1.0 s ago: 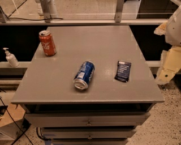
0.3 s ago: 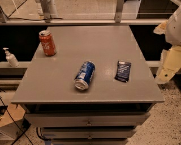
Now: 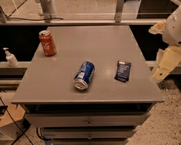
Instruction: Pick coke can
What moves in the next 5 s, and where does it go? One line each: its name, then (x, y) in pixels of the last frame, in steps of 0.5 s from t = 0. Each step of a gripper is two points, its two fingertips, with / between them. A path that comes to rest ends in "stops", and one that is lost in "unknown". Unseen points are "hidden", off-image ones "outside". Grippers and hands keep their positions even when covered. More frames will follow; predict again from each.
robot gripper: (153, 80)/(150, 31) (133, 77)/(131, 32) (120, 75)/(120, 33) (107, 71)/(111, 32) (87, 65)/(95, 31) (81, 64)/(88, 32) (75, 63)/(81, 32) (68, 61)/(74, 32) (60, 59)/(69, 31) (51, 56)/(62, 30) (42, 54)/(55, 30)

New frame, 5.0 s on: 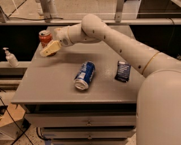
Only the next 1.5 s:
red coke can: (48, 43) (48, 43) (50, 43) (59, 34)
robot gripper: (42, 54)/(55, 30) (38, 51)/(48, 32) (42, 46)/(48, 34) (52, 38)/(57, 24)

